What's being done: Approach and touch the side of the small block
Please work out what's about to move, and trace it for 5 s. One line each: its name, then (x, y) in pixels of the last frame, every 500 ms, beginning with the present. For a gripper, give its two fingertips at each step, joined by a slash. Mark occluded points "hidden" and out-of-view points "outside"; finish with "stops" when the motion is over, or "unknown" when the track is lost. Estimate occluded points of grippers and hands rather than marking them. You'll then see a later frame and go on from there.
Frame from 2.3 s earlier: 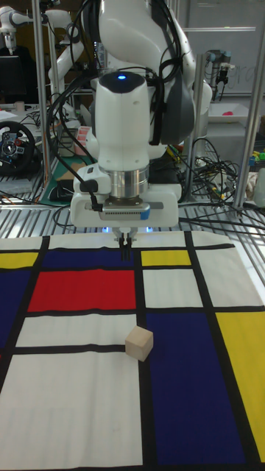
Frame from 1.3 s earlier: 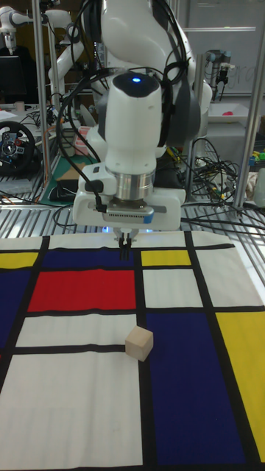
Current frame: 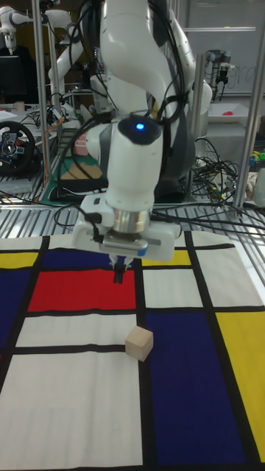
robot gripper: (116, 283)/(120, 283) (111, 290)/(116, 291) (107, 298)/(112, 299) (105, 306)/(110, 308) (104, 315)/(109, 316) (103, 321)/(108, 322) (104, 320)/(109, 321) (107, 321)/(112, 322) (110, 322)/(115, 322) (112, 323)/(117, 323) (113, 326)/(118, 327)

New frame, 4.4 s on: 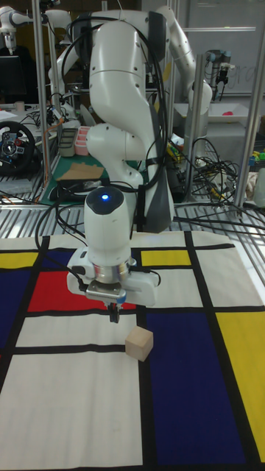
robot gripper: (112, 322)/(117, 323) (113, 325)/(117, 326) (113, 328)/(118, 329) (114, 331)/(119, 332) (117, 333)/(122, 334) (121, 336)/(125, 337) (123, 338)/(127, 339) (124, 340)/(128, 341) stops

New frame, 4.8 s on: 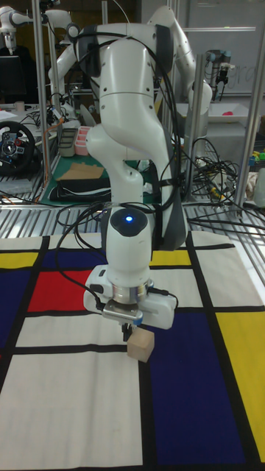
robot gripper: (125, 341)/(129, 342) (125, 341)/(129, 342) (125, 341)/(130, 342) (126, 341)/(131, 342) (127, 341)/(131, 342) (125, 340)/(130, 341) (118, 333)/(123, 334) (111, 326)/(116, 327) (105, 318)/(110, 319) (100, 304)/(105, 305) (98, 295)/(103, 295)

